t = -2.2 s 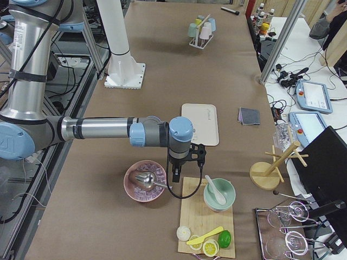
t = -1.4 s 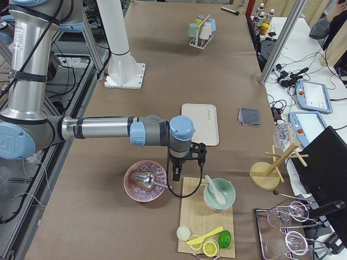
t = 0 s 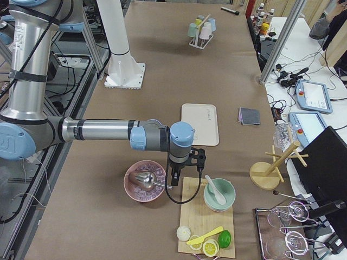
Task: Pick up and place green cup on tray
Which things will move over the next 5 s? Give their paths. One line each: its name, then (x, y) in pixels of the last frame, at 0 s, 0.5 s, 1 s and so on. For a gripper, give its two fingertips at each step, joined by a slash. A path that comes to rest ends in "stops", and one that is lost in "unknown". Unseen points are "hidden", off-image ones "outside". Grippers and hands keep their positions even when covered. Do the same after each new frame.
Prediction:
robot's left gripper: outside outside outside outside outside outside/(189, 3) outside/(190, 6) (198, 4)/(189, 10) (194, 12)/(186, 14) (195, 19)/(188, 17) (194, 27)/(187, 24)
robot's right gripper: (177, 164)/(175, 182) (178, 164)/(176, 182) (180, 163)/(178, 181) (180, 162)/(178, 181) (181, 162)/(178, 180) (188, 154)/(186, 172) (193, 141)/(192, 157) (199, 135)/(198, 150) (204, 135)/(203, 148) (201, 136)/(200, 149) (199, 139)/(198, 148)

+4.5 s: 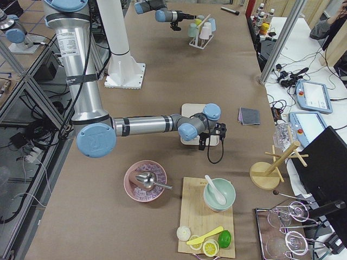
cream rectangular tray: (200, 125) (200, 125) (200, 125) (200, 125) (202, 124) (203, 110) (205, 96) (206, 82) (203, 78) (199, 74) (196, 75)
robot's left gripper: (195, 18)/(188, 17) (194, 27)/(187, 23) (192, 31)/(186, 26) (192, 31)/(187, 26) (194, 30)/(189, 25) (195, 30)/(190, 25) (195, 30)/(190, 26) stops
robot's right gripper: (202, 136)/(201, 149) (199, 138)/(198, 148) (198, 143)/(198, 148) (198, 144)/(198, 148) (199, 144)/(199, 145) (208, 131)/(208, 132) (214, 113)/(214, 114) (208, 99)/(208, 100) (203, 91)/(203, 92) (196, 88)/(196, 89) (194, 89)/(193, 90)

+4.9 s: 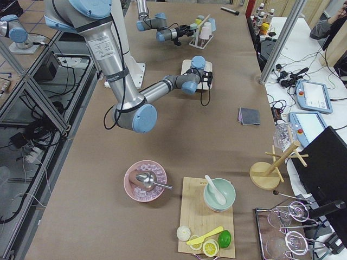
green cup: (192, 30) (192, 27) (192, 23) (192, 19) (190, 15) (189, 16) (188, 26) (196, 40) (204, 53) (206, 60) (203, 63)
robot's left gripper: (196, 31)/(192, 27) (196, 30)/(192, 27) (196, 25)/(192, 22) (195, 18)/(190, 15) (194, 9)/(189, 8) (190, 13)/(184, 18) (187, 25)/(183, 32) (194, 45)/(191, 50) (204, 58)/(202, 63) (204, 64)/(203, 69) (200, 65)/(199, 72)
robot's right gripper: (194, 89)/(194, 90) (192, 91)/(192, 91) (191, 93)/(191, 93) (192, 90)/(191, 96) (200, 84)/(198, 96) (193, 90)/(192, 103) (189, 107)/(191, 120) (187, 128)/(191, 142) (186, 151)/(189, 168) (184, 162)/(186, 181) (183, 165)/(184, 185)

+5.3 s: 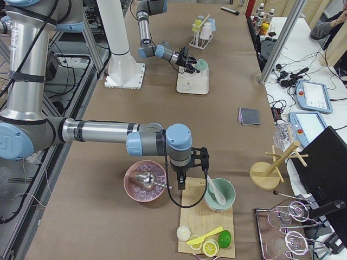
green cup: (201, 66) (201, 65) (202, 65) (200, 67) (197, 70) (195, 71) (192, 72) stops
robot's left gripper: (200, 66)/(199, 73) (201, 66)/(201, 73) (201, 66)/(201, 72) (200, 67)/(200, 73) (196, 70)/(197, 76) (194, 72)/(194, 78) (192, 72)/(192, 79) (192, 70)/(191, 79) (193, 66)/(193, 74) (196, 61)/(196, 69) (204, 47)/(202, 54)
robot's right gripper: (182, 167)/(182, 186) (177, 170)/(177, 189) (177, 172)/(176, 191) (179, 169)/(178, 188) (181, 164)/(179, 183) (181, 165)/(178, 184) (180, 165)/(177, 184) (180, 166)/(177, 185) (180, 166)/(176, 185) (179, 167)/(176, 187) (178, 169)/(173, 188)

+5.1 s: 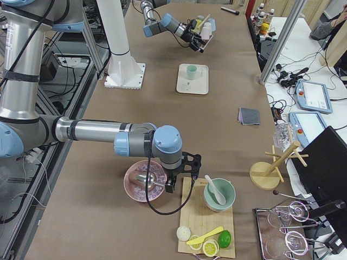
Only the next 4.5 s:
robot's left gripper: (205, 45)/(203, 52) (212, 32)/(208, 39) (214, 14)/(212, 21) outside/(203, 5) outside outside outside outside stops
robot's right gripper: (177, 169)/(173, 189) (178, 169)/(174, 188) (183, 168)/(180, 187) (189, 165)/(187, 184) stops

